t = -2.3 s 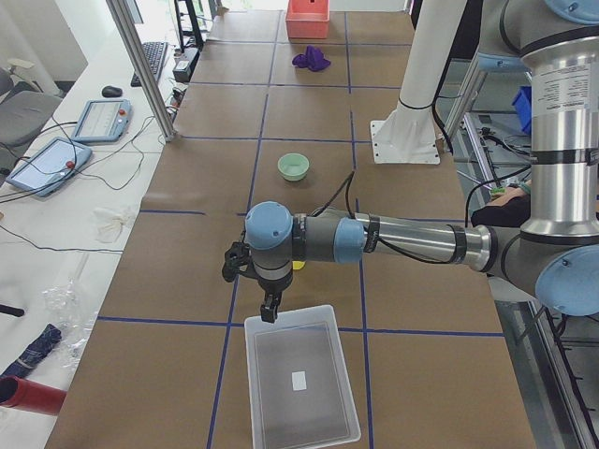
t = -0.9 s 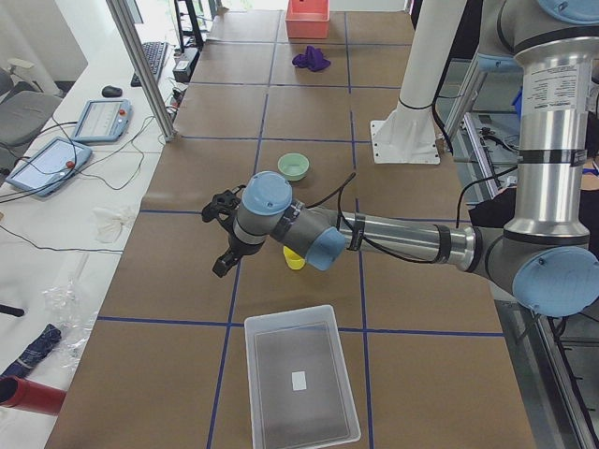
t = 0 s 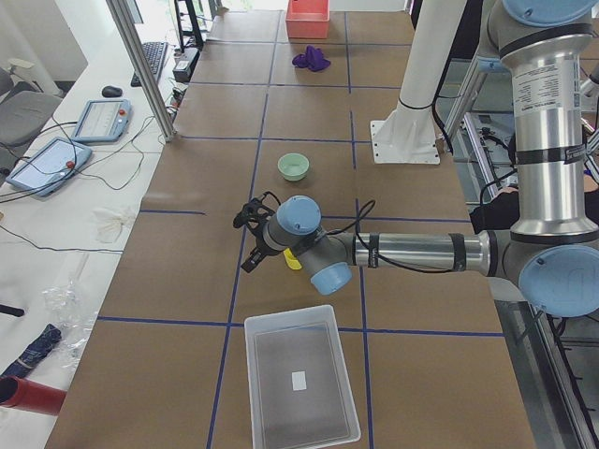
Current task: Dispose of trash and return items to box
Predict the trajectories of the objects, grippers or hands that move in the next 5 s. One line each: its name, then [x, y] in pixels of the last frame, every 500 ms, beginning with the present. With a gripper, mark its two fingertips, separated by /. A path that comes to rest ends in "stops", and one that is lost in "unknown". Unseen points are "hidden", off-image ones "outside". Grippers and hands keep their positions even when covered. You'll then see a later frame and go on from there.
yellow cup: [295, 257] [295, 257] [295, 257] [293, 253] [292, 255] [293, 280] [296, 303] [304, 322] [311, 338] [314, 339] [316, 340]
robot's left gripper: [248, 265]/[268, 242] [274, 267]/[280, 249] [282, 266]/[286, 251] [288, 264]/[290, 257] [290, 257]/[290, 256] [285, 267]/[286, 267] [289, 320]/[290, 319] [300, 337]/[300, 337] [303, 342]/[303, 341] [309, 337]/[310, 336] [302, 341]/[315, 327]

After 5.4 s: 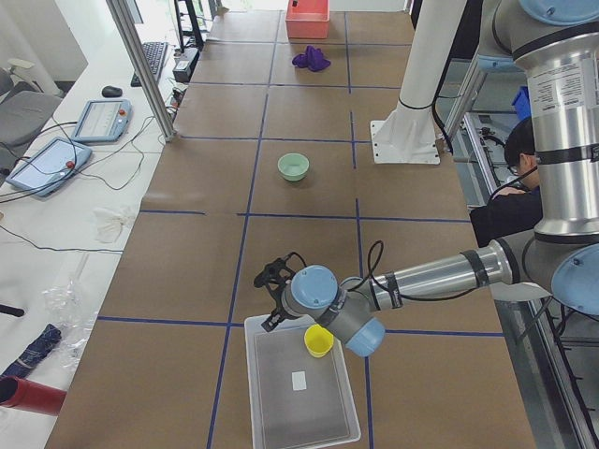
purple cloth: [311, 59] [311, 59] [311, 58] [309, 54] [307, 49] [307, 38] [307, 27] [307, 18] stops
robot's left gripper: [271, 321]/[292, 302] [249, 299]/[273, 277] [243, 291]/[268, 271] [242, 290]/[267, 269] [241, 288]/[265, 267] [239, 286]/[263, 264] [239, 285]/[262, 263] [238, 276]/[259, 251] [250, 232]/[261, 207] [275, 203]/[277, 180] [290, 183]/[286, 167]
robot's right gripper: [295, 9]/[290, 2] [297, 39]/[293, 31] [311, 54]/[307, 47] [312, 56]/[311, 54] [307, 39]/[307, 39] [300, 0]/outside outside outside outside stops

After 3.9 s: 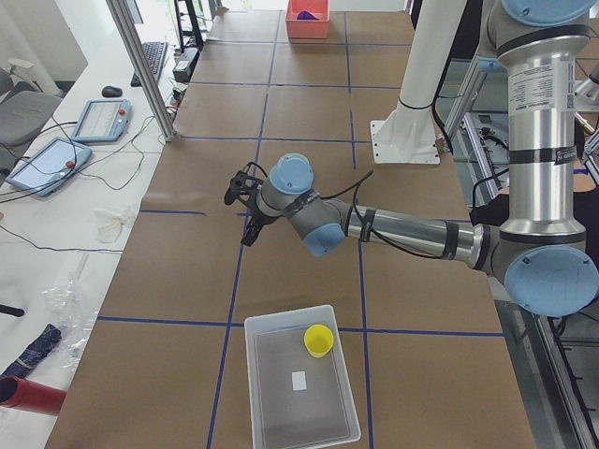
light green bowl: [293, 166] [293, 166] [292, 167] [291, 168] [287, 171] [274, 186] [262, 205] [262, 308] [277, 337] [293, 363] [304, 382]
robot's left gripper: [246, 239]/[259, 213] [271, 207]/[275, 183] [289, 185]/[285, 167] [295, 183]/[291, 171] [294, 177]/[294, 177] [283, 173]/[283, 172] [252, 215]/[253, 214] [243, 317]/[243, 316] [275, 371]/[276, 370] [287, 383]/[295, 371] [259, 354]/[280, 325]

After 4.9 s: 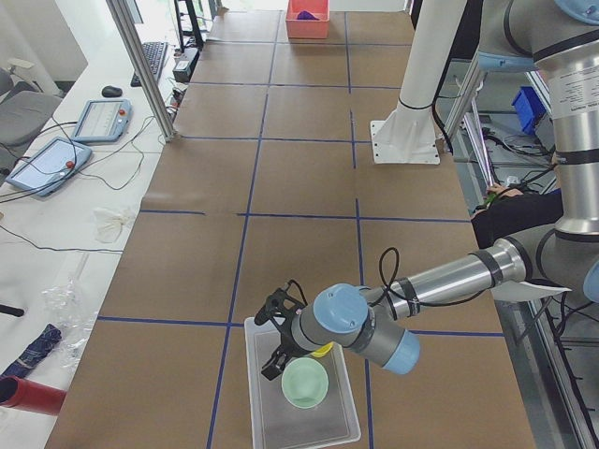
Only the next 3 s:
robot's left gripper: [266, 368]/[287, 339] [243, 308]/[262, 279] [252, 308]/[267, 276] [285, 335]/[292, 301] [294, 340]/[300, 305] stops
robot's right gripper: [297, 1]/outside [296, 1]/outside outside [303, 3]/outside [311, 9]/[308, 2] stops

